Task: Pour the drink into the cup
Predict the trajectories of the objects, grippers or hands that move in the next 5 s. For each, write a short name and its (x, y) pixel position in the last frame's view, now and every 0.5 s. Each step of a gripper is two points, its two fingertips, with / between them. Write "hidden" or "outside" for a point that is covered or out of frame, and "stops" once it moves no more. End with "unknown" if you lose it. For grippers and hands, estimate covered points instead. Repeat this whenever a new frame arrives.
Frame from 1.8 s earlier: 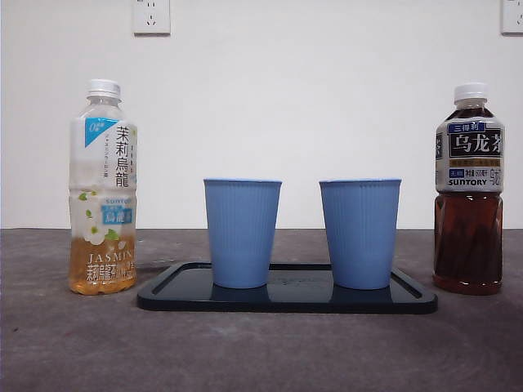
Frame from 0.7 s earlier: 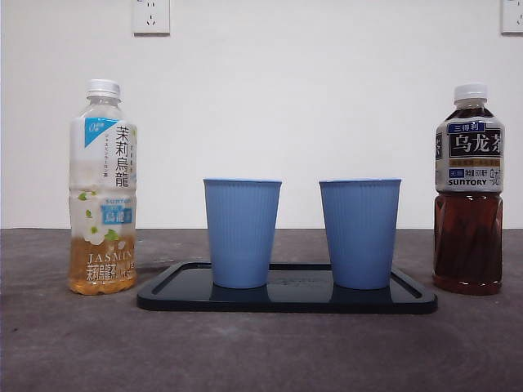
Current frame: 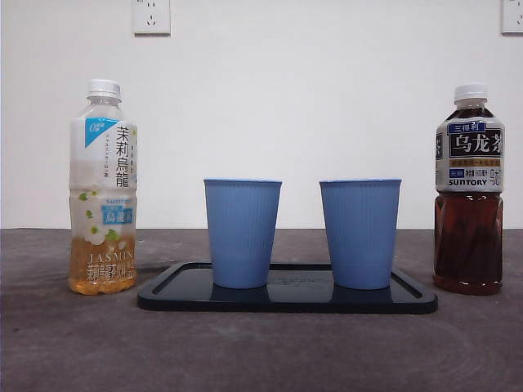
dark oolong tea bottle: (469, 193) (469, 193) (469, 193) (469, 193) (469, 193) (469, 193) (469, 193) (472, 193) (483, 184) (493, 149) (493, 145)
right gripper: outside outside outside outside (479, 57)/(521, 81) (450, 150)/(519, 170) (433, 176)/(498, 193) (432, 192)/(485, 203) (449, 188)/(488, 193) (472, 169)/(506, 168) (494, 177)/(515, 166)

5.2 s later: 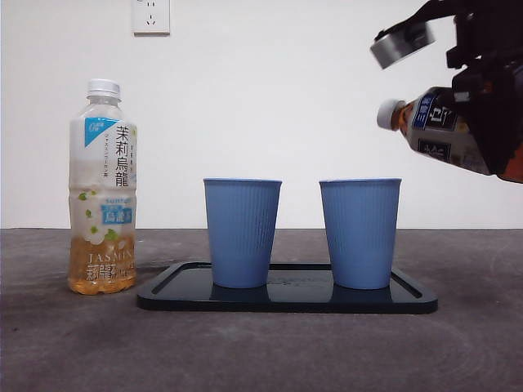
dark oolong tea bottle: (489, 144) (484, 147) (487, 124) (454, 132) (461, 83) (473, 143) (467, 187) (464, 193) stops
right gripper: (495, 173)/(512, 162) (508, 183)/(508, 165) (514, 159)/(511, 144) (451, 162)/(467, 151) (432, 105)/(469, 98) (436, 153)/(476, 156) (431, 190)/(472, 196) (427, 193)/(476, 199) (431, 137)/(498, 144) (464, 57)/(521, 69) outside

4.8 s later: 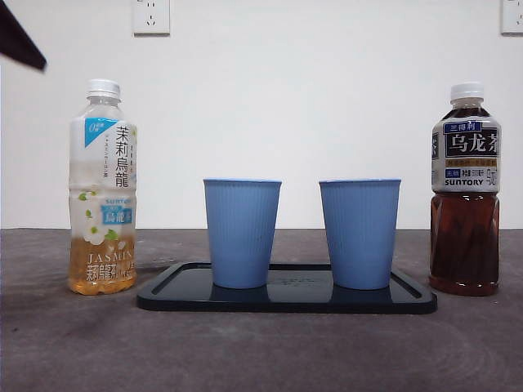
jasmine tea bottle: (103, 191) (103, 191) (104, 191) (106, 181) (93, 166) (94, 158) (105, 150) (108, 142) (107, 126) (106, 96) (94, 126)
left gripper: (45, 66)/(0, 91) (107, 142)/(38, 163) (125, 172)/(73, 184) (140, 187)/(100, 192) (122, 179)/(83, 172) (109, 184)/(86, 167) (106, 182)/(105, 165) (97, 175)/(106, 160) (110, 160)/(109, 146) (130, 120)/(102, 109) (129, 141)/(84, 136)

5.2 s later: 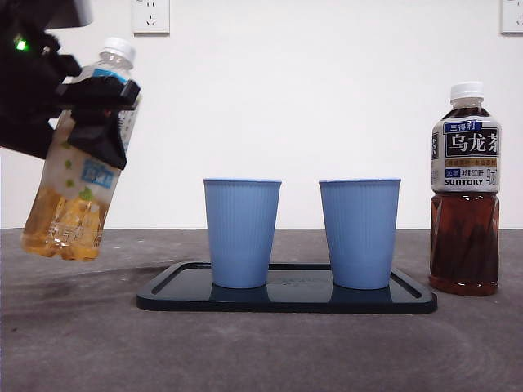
jasmine tea bottle: (87, 154) (100, 157) (111, 187) (106, 191) stops
left gripper: (123, 167)/(77, 164) (134, 168)/(92, 171) (143, 195)/(101, 199) (157, 178)/(92, 185) (101, 98)/(21, 117) outside outside outside outside outside outside

